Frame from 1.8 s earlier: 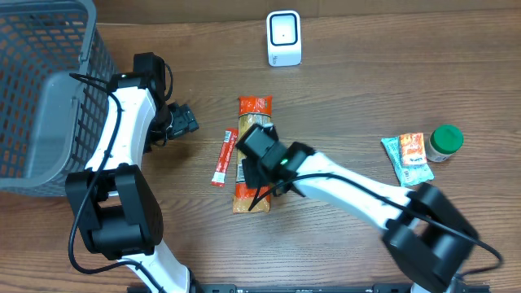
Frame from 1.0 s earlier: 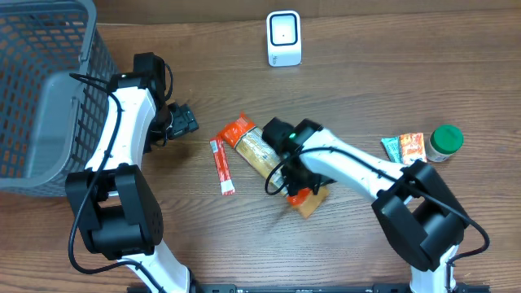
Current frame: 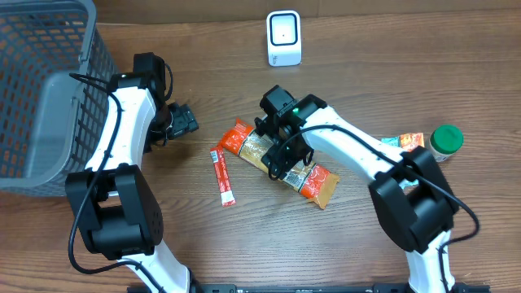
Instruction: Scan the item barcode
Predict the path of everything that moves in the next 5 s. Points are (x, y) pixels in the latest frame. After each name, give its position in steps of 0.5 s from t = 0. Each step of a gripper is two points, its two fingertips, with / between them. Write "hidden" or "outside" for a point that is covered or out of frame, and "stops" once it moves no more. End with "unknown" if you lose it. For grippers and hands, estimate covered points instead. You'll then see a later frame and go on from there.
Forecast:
spaghetti packet with orange ends: (278, 163) (278, 163) (278, 162) (278, 161) (278, 161) (278, 161) (282, 162) (285, 163) (289, 158) (293, 149) (296, 140)
robot's right gripper: (275, 173)/(296, 151) (276, 174)/(296, 152) (272, 169)/(294, 143) (278, 169)/(290, 155) (269, 169)/(290, 145) (270, 166)/(287, 146) (277, 163)/(284, 155) (280, 164)/(286, 157) (288, 154)/(294, 148) (290, 147)/(296, 140) (290, 145)/(295, 139)

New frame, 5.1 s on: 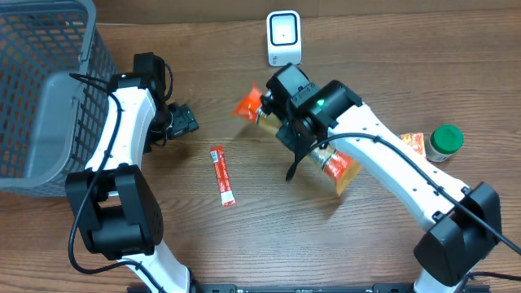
spaghetti packet with orange ends: (297, 138) (282, 92) (266, 45) (253, 14) (257, 5) (268, 4) (262, 11) (263, 18) (258, 32) (281, 67) (326, 116)
robot's right gripper: (293, 138)/(299, 132) (296, 69)/(302, 61) (275, 43)/(279, 35) (250, 8)/(251, 0) (258, 0)/outside outside (262, 7)/(264, 2) (263, 21)/(264, 16) (258, 27)/(260, 22) (280, 50)/(284, 44) (343, 118)/(349, 116)

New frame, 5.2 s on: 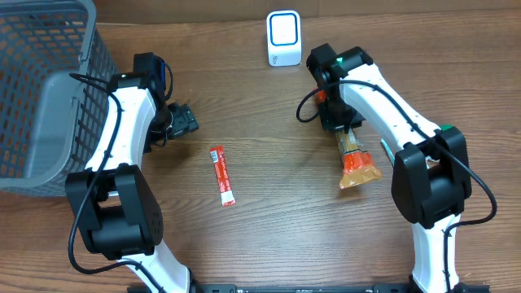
spaghetti packet with orange ends: (344, 135) (347, 138) (348, 147) stops
thin red stick sachet: (222, 176) (222, 176) (222, 176) (222, 176) (222, 176) (222, 176) (222, 176) hidden (249, 178) (267, 166) (278, 157)
robot's right gripper: (343, 128)/(350, 127) (346, 133)/(353, 132) (340, 135)/(364, 130) (291, 135)/(311, 134) (218, 174)/(237, 166) (209, 177)/(228, 170) (221, 188)/(235, 183) (229, 191)/(239, 188) (244, 192)/(246, 191) (282, 173)/(285, 172) (286, 164)/(295, 159)

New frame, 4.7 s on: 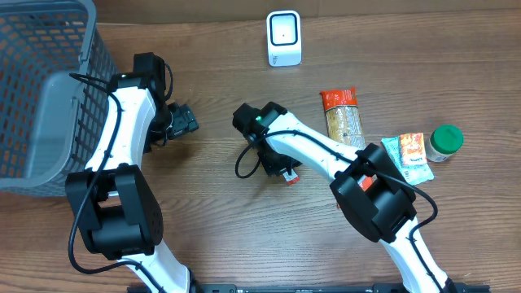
robot's right gripper: (287, 169)/(295, 165) (287, 151)/(299, 145) (288, 149)/(300, 144) (289, 169)/(298, 165) (286, 169)/(294, 165) (284, 170)/(291, 167) (285, 171)/(293, 167) (286, 173)/(295, 168) (285, 172)/(296, 166) stops

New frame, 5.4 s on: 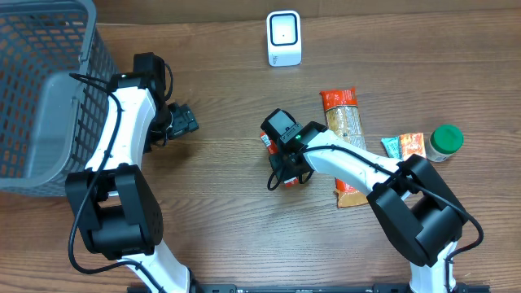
thin red stick sachet: (278, 159) (281, 155) (286, 156) (287, 169) (281, 172) (275, 176) stops
robot's right gripper: (283, 172)/(292, 169) (288, 167)/(288, 167) (312, 180)/(312, 180) (306, 175)/(306, 175) (294, 183)/(294, 183) (290, 188)/(295, 180) (288, 187)/(297, 174) (290, 186)/(298, 175) (291, 185)/(299, 176) (292, 185)/(300, 177) (299, 186)/(301, 184)

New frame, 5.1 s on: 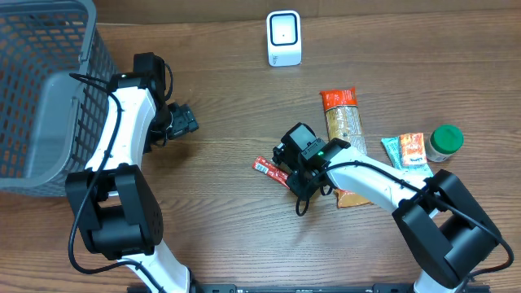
thin red stick sachet: (279, 176) (279, 175) (278, 175) (278, 175) (279, 174) (284, 171) (286, 170) (286, 170) (286, 169) (280, 143) (283, 108)
robot's right gripper: (297, 188)/(302, 182) (295, 187)/(303, 179) (290, 183)/(297, 174) (290, 184)/(298, 176) (294, 189)/(301, 180) (300, 182)/(307, 173) (295, 179)/(303, 169) (297, 184)/(305, 175) (304, 181)/(304, 181) (298, 160)/(298, 160) (305, 100)/(305, 100)

